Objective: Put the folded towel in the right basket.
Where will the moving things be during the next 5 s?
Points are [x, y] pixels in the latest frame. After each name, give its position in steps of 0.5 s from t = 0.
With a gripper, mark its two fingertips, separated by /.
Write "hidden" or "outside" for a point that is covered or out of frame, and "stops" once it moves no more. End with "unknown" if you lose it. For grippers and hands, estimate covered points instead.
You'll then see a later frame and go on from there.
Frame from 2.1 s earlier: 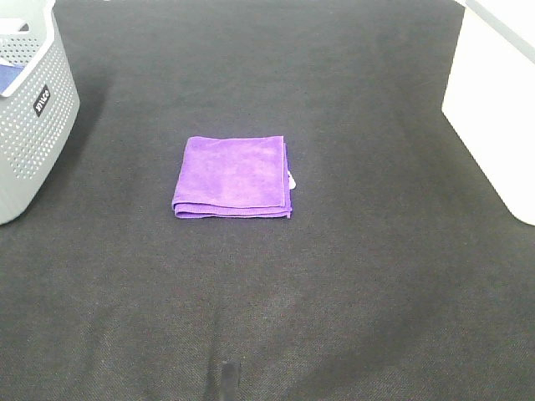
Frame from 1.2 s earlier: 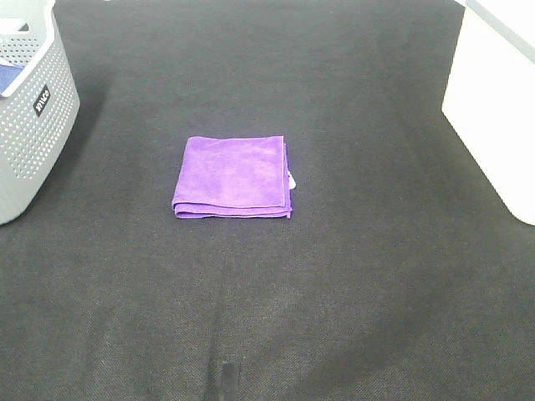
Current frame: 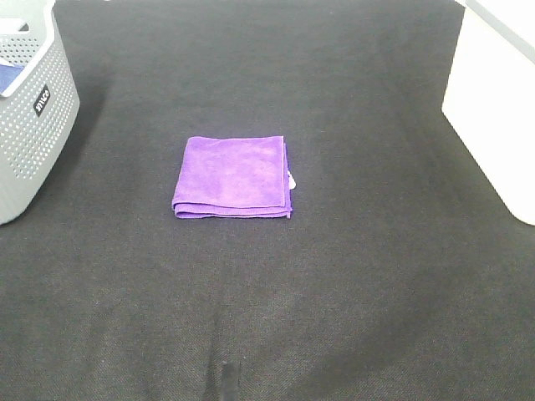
folded purple towel: [234, 176] [234, 176] [234, 176] [234, 176] [234, 176] [234, 176] [234, 176] [234, 176] [234, 176] [231, 177] [247, 153]
black robot gripper: outside outside outside outside outside [436, 70]/[528, 96] [303, 106]/[375, 126] [263, 140]/[323, 160] [258, 158]/[312, 175] [235, 161]/[284, 174] [209, 165]/[253, 173]

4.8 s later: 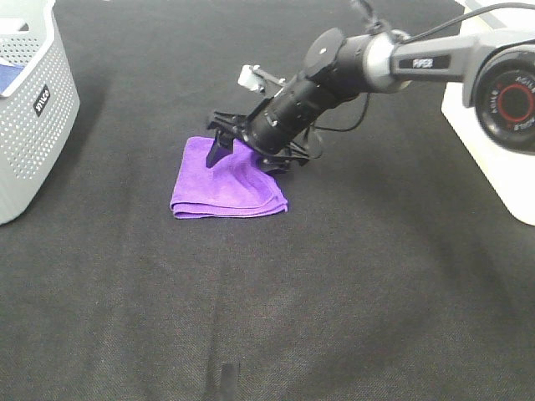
folded purple towel: [227, 178] [277, 116] [326, 54] hidden hidden hidden hidden hidden hidden hidden hidden

